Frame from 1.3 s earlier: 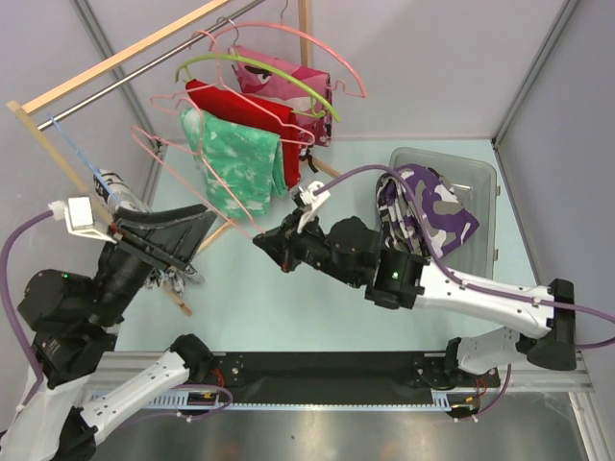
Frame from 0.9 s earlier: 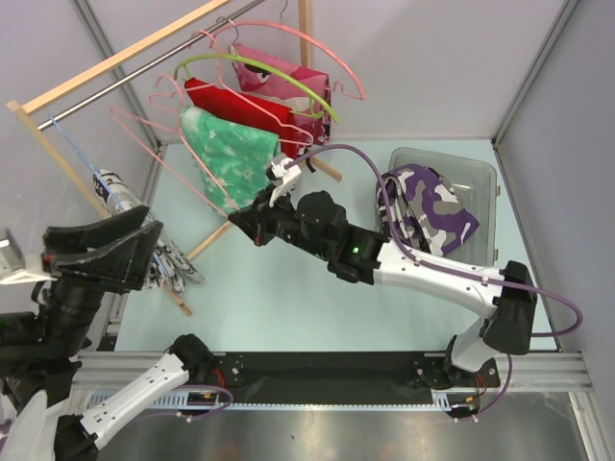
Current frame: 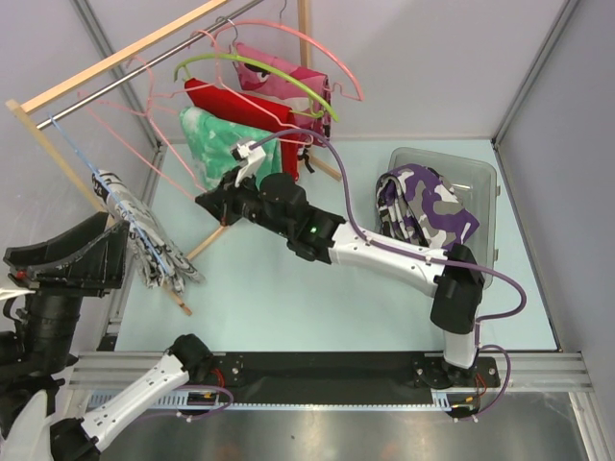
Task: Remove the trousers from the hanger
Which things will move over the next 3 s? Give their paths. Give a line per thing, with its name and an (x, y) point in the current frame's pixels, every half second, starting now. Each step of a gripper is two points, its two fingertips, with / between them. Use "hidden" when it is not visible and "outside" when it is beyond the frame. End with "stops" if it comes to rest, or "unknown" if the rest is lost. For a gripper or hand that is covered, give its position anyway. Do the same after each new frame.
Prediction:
pink wire hanger: (143, 133) (146, 142) (165, 139) (159, 159) (168, 149) (162, 144) (160, 139)
robot's left gripper: (106, 210)/(127, 218) (132, 187)/(156, 201) (227, 168)/(247, 184) (330, 178)/(348, 195) (343, 278)/(358, 299) (314, 334)/(322, 352) (301, 326)/(296, 341)
robot's right gripper: (198, 198)/(198, 198) (197, 209)/(197, 209) (208, 237)/(236, 217) (303, 252)/(333, 234) (347, 295)/(368, 281) (343, 299)/(356, 289) (337, 302)/(355, 296)

